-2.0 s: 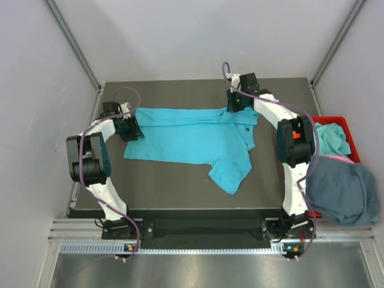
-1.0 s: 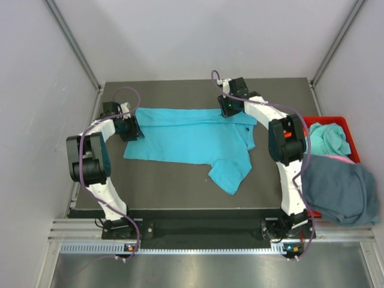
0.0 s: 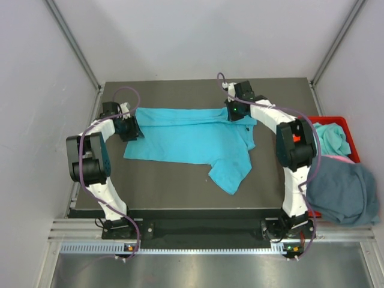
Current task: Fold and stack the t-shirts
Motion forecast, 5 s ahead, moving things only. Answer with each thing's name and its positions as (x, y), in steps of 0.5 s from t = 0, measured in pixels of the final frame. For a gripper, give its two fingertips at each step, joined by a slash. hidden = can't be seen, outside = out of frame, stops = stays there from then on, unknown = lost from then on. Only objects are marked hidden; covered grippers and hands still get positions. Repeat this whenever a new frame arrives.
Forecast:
robot's left gripper: (137, 139)/(144, 137) (137, 139)/(144, 137) (137, 139)/(143, 137) (137, 139)/(143, 137) (137, 139)/(143, 136) (137, 139)/(143, 136) (137, 138)/(143, 136) (137, 137)/(144, 134) (135, 129)/(142, 127) (129, 113)/(137, 110) (131, 111)/(137, 107)
robot's right gripper: (229, 120)/(229, 120) (222, 132)/(225, 130) (250, 109)/(253, 109) (247, 118)/(250, 118) (235, 116)/(238, 115) (235, 118)/(238, 117) (233, 126)/(236, 125) (238, 133)/(241, 132) (243, 118)/(247, 117) (253, 110)/(257, 110) (249, 112)/(251, 112)

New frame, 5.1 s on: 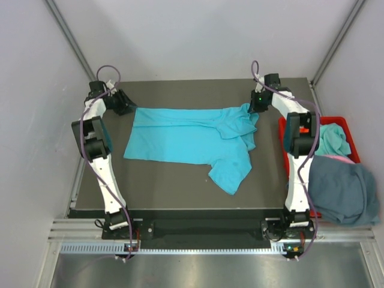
robot's left gripper: (133, 110)/(137, 106) (137, 111)/(137, 111) (137, 110)/(137, 110) (133, 108)/(133, 108) (129, 111)/(137, 106) (132, 118)/(143, 119) (125, 131)/(137, 132) (127, 137)/(138, 137) (126, 137)/(137, 137) (123, 148)/(133, 146) (125, 153)/(133, 150)
robot's right gripper: (249, 113)/(250, 113) (250, 108)/(250, 108) (250, 104)/(250, 104) (252, 97)/(252, 97) (254, 107)/(264, 107) (238, 131)/(246, 124) (234, 171)/(237, 163) (231, 191)/(232, 182) (232, 193)/(232, 187) (233, 179)/(233, 178) (233, 172)/(233, 171)

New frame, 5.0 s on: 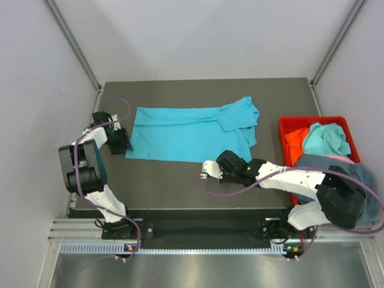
turquoise t-shirt: (199, 138) (199, 137) (199, 137) (199, 137) (199, 132) (197, 127) (199, 123) stops
robot's left gripper: (125, 153)/(133, 149) (127, 154)/(130, 153) (125, 155)/(130, 153) (128, 156)/(128, 156) (126, 142)/(126, 142) (126, 132)/(126, 132) (125, 118)/(125, 118) (129, 110)/(129, 110) (132, 109)/(132, 109) (131, 115)/(139, 112) (131, 124)/(140, 122)
robot's right gripper: (233, 172)/(233, 172) (231, 170)/(231, 169) (231, 169)/(231, 169) (232, 168)/(232, 168) (243, 150)/(243, 150) (247, 122)/(247, 121) (249, 104)/(249, 104) (250, 94)/(250, 94) (251, 95)/(251, 95) (248, 99)/(258, 90) (255, 121)/(265, 117)

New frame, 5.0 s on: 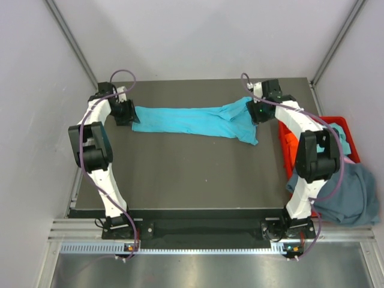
robot's left gripper: (132, 125)/(140, 122) (133, 127)/(140, 125) (139, 129)/(139, 129) (135, 131)/(140, 129) (136, 128)/(137, 128) (135, 133)/(135, 133) (132, 137)/(132, 137) (130, 125)/(134, 124) (144, 138)/(147, 137) stops
robot's right gripper: (254, 123)/(264, 119) (250, 137)/(256, 136) (256, 141)/(257, 141) (258, 141)/(258, 141) (258, 141)/(258, 141) (260, 140)/(260, 140) (261, 141)/(262, 141) (257, 117)/(263, 115) (239, 123)/(244, 122) (227, 125)/(231, 124) (229, 124)/(229, 124)

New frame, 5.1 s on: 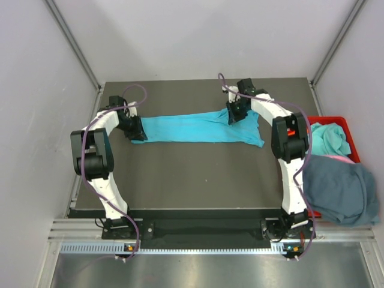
robot's left gripper: (144, 140)/(147, 139) (144, 141)/(147, 140) (143, 142)/(146, 141) (139, 141)/(142, 140) (138, 144)/(142, 143) (138, 145)/(141, 144) (136, 143)/(139, 142) (127, 136)/(137, 133) (128, 130)/(138, 126) (130, 132)/(138, 129) (134, 132)/(137, 131)
robot's right gripper: (229, 124)/(229, 124) (218, 102)/(219, 101) (226, 119)/(235, 113) (249, 119)/(259, 114) (258, 133)/(267, 129) (260, 141)/(261, 141) (265, 140)/(265, 140) (261, 134)/(269, 131) (254, 123)/(261, 122) (251, 122)/(259, 121) (254, 122)/(258, 122)

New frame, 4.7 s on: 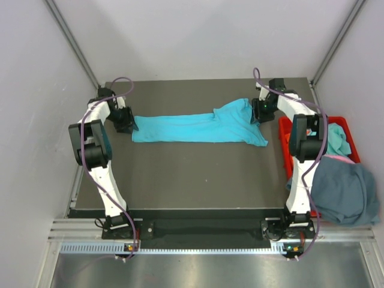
turquoise t-shirt: (205, 126) (205, 126) (205, 125) (204, 124) (202, 125) (200, 125) (200, 125) (200, 125) (198, 125) stops
robot's left gripper: (131, 132)/(138, 130) (135, 132)/(136, 132) (137, 139)/(137, 139) (142, 148)/(142, 148) (146, 158)/(146, 158) (147, 160)/(147, 160) (140, 156)/(150, 156) (151, 158)/(157, 158) (152, 161)/(158, 161) (156, 165)/(162, 167) (157, 166)/(163, 169)
robot's right gripper: (252, 123)/(260, 123) (254, 121)/(257, 121) (253, 115)/(253, 115) (247, 106)/(248, 106) (233, 97)/(233, 97) (234, 92)/(234, 92) (233, 98)/(246, 96) (230, 103)/(243, 102) (226, 105)/(237, 107) (224, 101)/(235, 104) (224, 101)/(234, 104)

